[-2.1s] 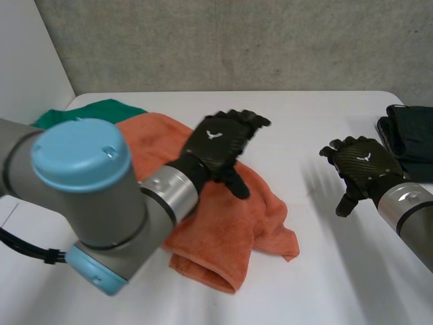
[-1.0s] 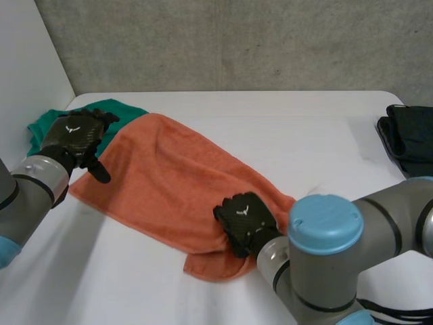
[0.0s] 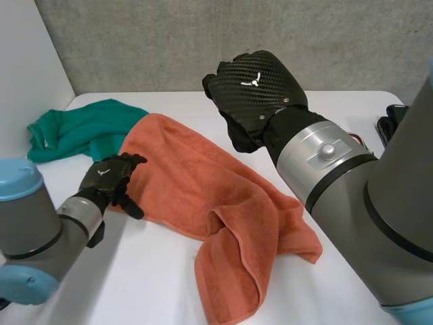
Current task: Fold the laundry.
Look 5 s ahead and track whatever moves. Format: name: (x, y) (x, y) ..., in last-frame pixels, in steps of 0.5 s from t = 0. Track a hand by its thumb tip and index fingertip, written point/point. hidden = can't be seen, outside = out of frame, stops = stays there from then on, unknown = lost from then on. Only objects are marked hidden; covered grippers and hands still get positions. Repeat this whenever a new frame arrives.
orange towel: (213, 207) (212, 207) (209, 207) (206, 201) (209, 196) (216, 192) (224, 184) (231, 175) (238, 166) (247, 155) (244, 157)
left robot hand: (141, 216)/(146, 161) (141, 208)/(146, 152) (141, 204)/(146, 147) (139, 200)/(144, 142) (131, 202)/(140, 146) (119, 210)/(134, 159) (134, 213)/(146, 161) (155, 215)/(162, 159) (176, 216)/(177, 158) (196, 219)/(194, 161) (204, 215)/(201, 164)
right robot hand: (242, 148)/(213, 102) (263, 247)/(246, 192) (256, 283)/(244, 227) (256, 241)/(243, 202) (284, 209)/(274, 171) (318, 201)/(312, 149) (312, 171)/(300, 119) (296, 136)/(274, 89) (281, 101)/(249, 58) (290, 84)/(260, 39) (291, 89)/(262, 45)

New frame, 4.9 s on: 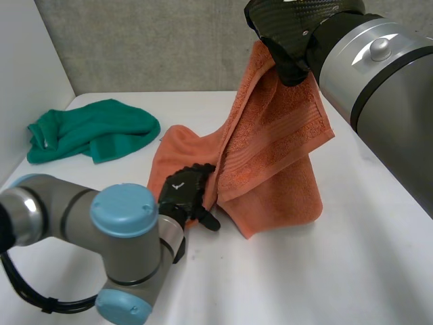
orange towel: (245, 154) (242, 167) (235, 176) (238, 177) (243, 177) (249, 176) (247, 170) (247, 171) (249, 166) stops
left robot hand: (217, 228)/(214, 168) (152, 165)/(149, 150) (143, 135)/(148, 118) (140, 145)/(147, 127) (140, 164)/(145, 147) (139, 184)/(144, 166) (135, 196)/(141, 176) (132, 213)/(133, 177) (135, 228)/(141, 188) (137, 215)/(141, 183) (139, 202)/(141, 179)
right robot hand: (288, 82)/(258, 37) (303, 118)/(274, 78) (316, 139)/(300, 115) (321, 174)/(310, 145) (326, 214)/(316, 173) (330, 253)/(323, 202) (378, 231)/(367, 207) (388, 218)/(380, 196) (409, 183)/(403, 167) (405, 191)/(398, 173) (401, 199)/(393, 180)

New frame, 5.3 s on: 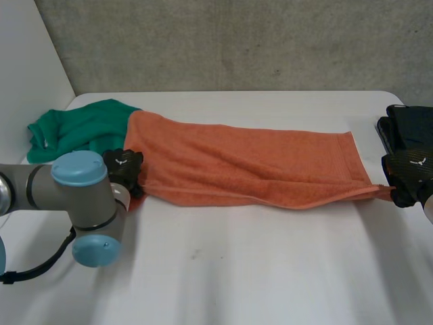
orange towel: (247, 165) (251, 187) (256, 209) (245, 199) (233, 190) (227, 189) (225, 187) (237, 188) (271, 191) (249, 195) (238, 198)
left robot hand: (140, 194)/(141, 176) (133, 200)/(137, 183) (125, 206)/(133, 190) (118, 188)/(126, 171) (111, 171)/(119, 152) (91, 176)/(102, 155) (93, 146)/(105, 122) (96, 160)/(104, 120) (96, 172)/(104, 118) (96, 174)/(104, 116) (135, 183)/(148, 124)
right robot hand: (399, 203)/(390, 184) (397, 205)/(381, 183) (395, 207)/(372, 183) (375, 173)/(357, 139) (356, 139)/(342, 95) (342, 200)/(322, 148) (348, 207)/(329, 154) (383, 197)/(369, 163) (432, 186)/(430, 166) (273, 211)/(252, 190) (222, 222)/(197, 187)

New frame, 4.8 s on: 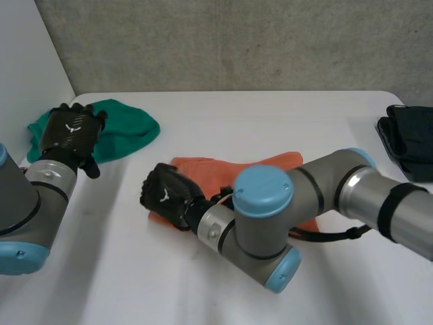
orange towel: (237, 197) (239, 199) (254, 197) (238, 200) (223, 203) (216, 205) (216, 204) (214, 202) (214, 191) (272, 145) (368, 78)
left robot hand: (95, 175)/(105, 115) (194, 196)/(212, 137) (171, 206)/(186, 148) (182, 212)/(194, 156) (193, 218)/(202, 164) (191, 207)/(206, 147) (190, 175)/(220, 106) (194, 176)/(230, 105) (194, 171)/(228, 100) (194, 168)/(226, 96) (195, 168)/(226, 96)
right robot hand: (177, 226)/(146, 205) (290, 216)/(274, 160) (323, 198)/(309, 171) (291, 206)/(278, 169) (259, 214)/(246, 167) (253, 211)/(238, 156) (252, 217)/(231, 156) (230, 248)/(205, 189) (225, 223)/(204, 178) (283, 170)/(267, 133) (384, 101)/(372, 63)

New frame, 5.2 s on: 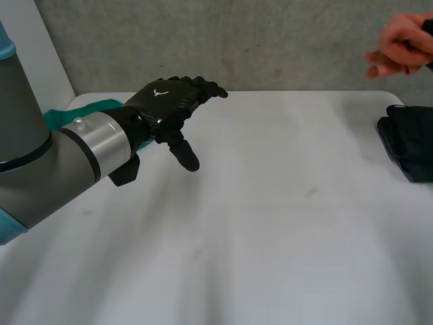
orange towel: (414, 46) (420, 114) (421, 129) stops
green towel: (94, 131) (94, 131) (94, 131) (94, 131) (94, 131) (94, 131) (94, 131) (96, 131) (105, 132) (170, 172) (236, 211)
left robot hand: (195, 168)/(226, 95) (194, 168)/(225, 96) (192, 164)/(222, 91) (112, 137)/(125, 77) (89, 138)/(96, 103) (101, 132)/(105, 109) (101, 130)/(106, 101) (95, 138)/(102, 109) (103, 126)/(109, 106) (134, 164)/(146, 126) (165, 202)/(184, 145)
right robot hand: (432, 68)/(423, 28) outside outside (294, 183)/(273, 122) (295, 215)/(272, 154) (300, 235)/(277, 175) (307, 230)/(287, 170) (312, 227)/(292, 167) (314, 226)/(294, 165) (328, 235)/(303, 173) (342, 245)/(313, 182)

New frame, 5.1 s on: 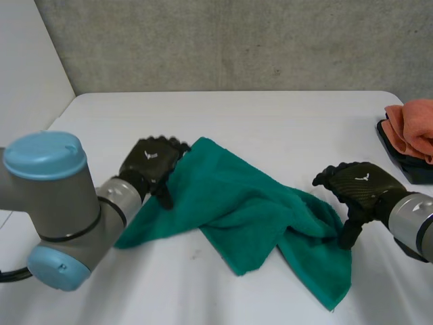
green towel: (244, 215) (245, 215) (254, 168) (248, 182) (245, 190) (246, 189) (247, 154) (244, 176) (242, 198) (240, 159) (237, 100)
left robot hand: (168, 207)/(189, 148) (181, 210)/(192, 186) (159, 142)/(168, 118) (155, 182)/(165, 144) (143, 213)/(152, 171) (137, 205)/(146, 181) (103, 112)/(108, 89) (116, 137)/(121, 117) (133, 174)/(138, 155) (118, 116)/(123, 97) (95, 26)/(99, 8)
right robot hand: (344, 246)/(314, 183) (323, 221)/(309, 193) (353, 115)/(336, 95) (327, 185)/(311, 143) (300, 232)/(289, 186) (304, 205)/(295, 182) (347, 110)/(333, 87) (338, 156)/(321, 117) (332, 210)/(311, 166) (357, 143)/(338, 113) (373, 31)/(365, 10)

